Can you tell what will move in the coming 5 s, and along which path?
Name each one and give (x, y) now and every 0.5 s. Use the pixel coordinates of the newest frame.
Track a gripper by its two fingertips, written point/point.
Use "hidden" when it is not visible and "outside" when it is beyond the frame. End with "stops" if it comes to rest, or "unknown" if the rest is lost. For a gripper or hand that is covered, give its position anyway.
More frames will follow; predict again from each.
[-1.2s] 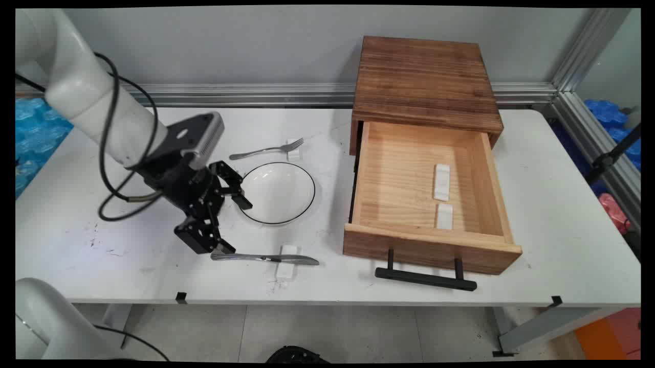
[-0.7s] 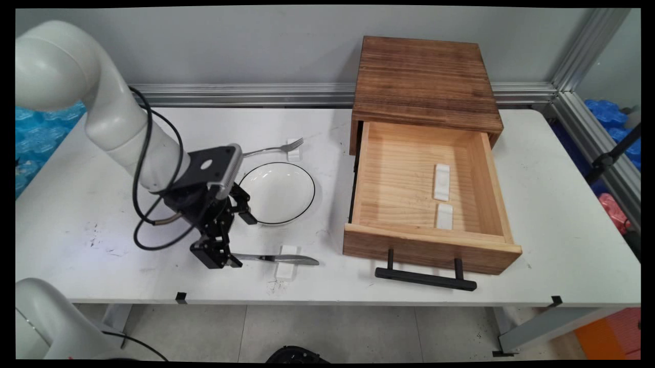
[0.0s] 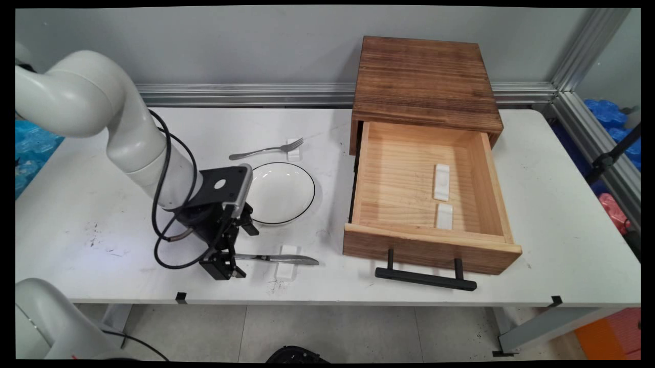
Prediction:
silver table knife: (266, 259) (266, 259) (265, 259) (265, 259) (255, 253) (238, 241) (239, 214) (271, 172) (316, 138) (377, 134) (422, 155)
black robot gripper: (256, 233)/(244, 276) (256, 241)/(247, 271) (257, 248)/(251, 266) (257, 255)/(255, 261) (249, 249)/(246, 256) (233, 237)/(230, 244) (233, 211)/(229, 218) (260, 171)/(256, 178) (301, 139)/(298, 147) (360, 136)/(359, 144) (404, 155)/(405, 164)

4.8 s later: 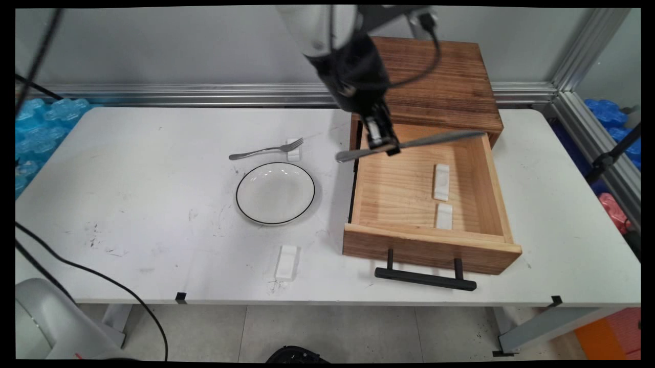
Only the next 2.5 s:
silver table knife: (411, 143) (434, 171) (435, 190) (434, 200) (432, 208) (433, 212)
black robot gripper: (393, 145)/(394, 153) (416, 170)/(417, 178) (418, 188)/(419, 195) (417, 197)/(417, 204) (416, 204)/(416, 211) (416, 208)/(416, 216)

